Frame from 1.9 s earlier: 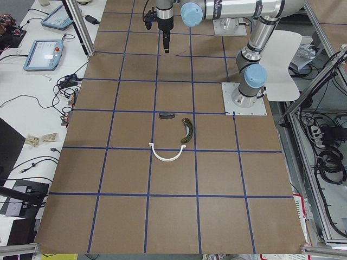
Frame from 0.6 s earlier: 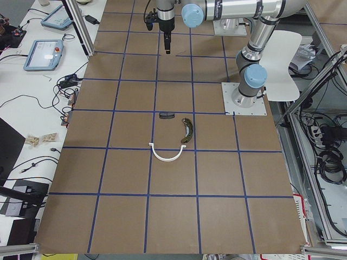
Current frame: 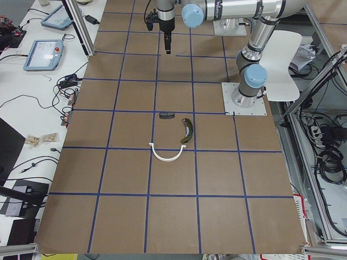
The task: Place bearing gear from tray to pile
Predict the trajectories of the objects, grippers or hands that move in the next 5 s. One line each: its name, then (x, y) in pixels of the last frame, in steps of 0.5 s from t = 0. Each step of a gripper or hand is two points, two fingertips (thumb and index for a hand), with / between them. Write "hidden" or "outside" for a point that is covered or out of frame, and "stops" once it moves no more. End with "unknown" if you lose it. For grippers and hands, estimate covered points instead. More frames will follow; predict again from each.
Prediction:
hand on the left: outside outside outside outside outside outside (317, 103)/(310, 105) (304, 88)/(297, 90) (295, 77)/(289, 81) (293, 80)/(288, 83) (289, 82)/(284, 85)
hand on the right: outside outside outside outside outside outside (297, 133)/(295, 138) (291, 115)/(290, 120) (288, 103)/(288, 108) (288, 101)/(290, 106) (286, 96)/(286, 101)
robot's left gripper: (169, 54)/(169, 43) (169, 54)/(169, 43) (169, 53)/(169, 42) (169, 53)/(170, 42) (169, 53)/(170, 42) (169, 53)/(170, 42) (170, 53)/(170, 43) (171, 55)/(171, 44) (172, 54)/(173, 44) (175, 59)/(177, 50) (176, 63)/(178, 53)
robot's right gripper: outside outside (171, 2)/outside (177, 18)/(178, 16) (177, 38)/(177, 36) (176, 54)/(176, 52) (171, 58)/(171, 53) (162, 32)/(160, 24) (161, 3)/outside outside outside

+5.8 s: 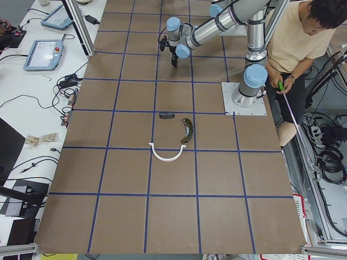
small black bearing gear: (175, 62) (175, 63) (168, 72) (159, 82) (151, 92) (157, 111) (163, 123) (165, 125) stops
small black bearing gear: hidden hidden hidden hidden hidden hidden hidden hidden (168, 28) (170, 39) (172, 51)
hand on the left: (282, 84)/(278, 88) (279, 90)/(274, 92) (279, 92)/(274, 94) (279, 94)/(274, 96) (280, 96)/(274, 97) (280, 96)/(275, 97) (281, 97)/(276, 99) (282, 100)/(277, 103) (284, 103)/(279, 106) (282, 105)/(277, 107) (280, 106)/(275, 108)
hand on the right: (284, 87)/(280, 93) (294, 94)/(291, 97) (298, 92)/(296, 95) (302, 88)/(301, 93) (305, 85)/(306, 91) (304, 79)/(305, 84) (300, 81)/(300, 86) (292, 90)/(292, 96) (285, 100)/(285, 107) (284, 102)/(282, 109) (282, 103)/(280, 111)
robot's left gripper: (175, 67)/(177, 59) (176, 65)/(177, 62) (171, 64)/(172, 62) (158, 66)/(158, 64) (151, 92)/(152, 89) (162, 118)/(162, 114) (166, 125)/(166, 121) (168, 131)/(168, 121) (167, 133)/(169, 120) (160, 129)/(162, 116) (152, 113)/(155, 100)
robot's right gripper: outside outside outside outside outside outside outside (165, 12)/(164, 10) (169, 29)/(168, 27) (171, 51)/(171, 49) (171, 56)/(171, 54)

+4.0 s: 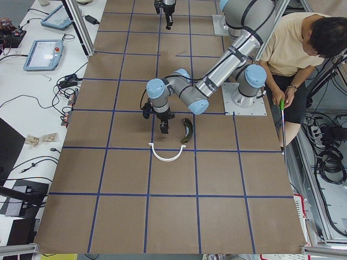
small black bearing gear: (168, 28) (170, 39) (172, 51) (171, 55) (170, 60) (170, 60) (170, 60) (170, 60) (169, 59) (167, 59) (161, 70)
hand on the left: (284, 103)/(279, 106) (282, 105)/(277, 107) (280, 106)/(275, 108) (280, 109)/(275, 110) (280, 111)/(276, 112) (282, 112)/(277, 114) stops
robot's left gripper: (167, 133)/(169, 120) (160, 129)/(162, 116) (152, 113)/(155, 100) (152, 85)/(154, 74) (161, 62)/(161, 52) (167, 58)/(168, 48) (171, 62)/(172, 53) (170, 63)/(170, 55) (170, 62)/(171, 59) (169, 61)/(170, 59) (156, 64)/(156, 62)
robot's right gripper: (169, 29)/(168, 27) (171, 51)/(171, 49) (171, 56)/(171, 54) (163, 38)/(163, 30) outside outside outside outside outside outside (168, 1)/outside

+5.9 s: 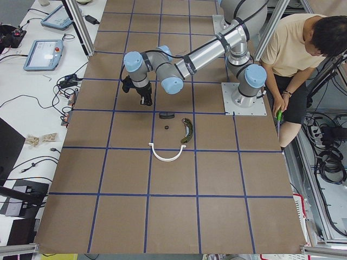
small black bearing gear: (148, 103) (155, 119) (162, 133) (163, 133) (164, 134) (165, 133) stops
hand on the left: (282, 112)/(277, 116) (282, 112)/(277, 116) (282, 112)/(278, 115) (282, 112)/(277, 115) (282, 111)/(277, 114) (282, 110)/(277, 113) (282, 111)/(277, 114) (280, 121)/(277, 125) (279, 129)/(277, 134) (278, 128)/(276, 133) (275, 116)/(273, 119)
robot's left gripper: (149, 105)/(150, 102) (158, 125)/(159, 121) (166, 131)/(166, 127) (166, 133)/(167, 129) (166, 133)/(166, 130) (166, 133)/(166, 129) (166, 135)/(167, 126) (156, 127)/(159, 112) (146, 85)/(148, 71) (150, 51)/(152, 40) (160, 50)/(162, 39)

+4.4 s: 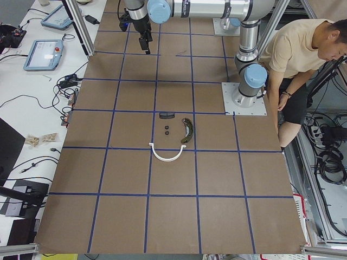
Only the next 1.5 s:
hand on the left: (278, 131)/(277, 135) (275, 118)/(273, 121) (272, 106)/(270, 108) (270, 93)/(267, 94)
hand on the right: (280, 103)/(278, 110) (283, 104)/(281, 110) (286, 105)/(284, 110) (289, 105)/(287, 109)
robot's left gripper: (149, 55)/(151, 43) (159, 49)/(161, 39) (166, 48)/(168, 37) (172, 47)/(173, 36)

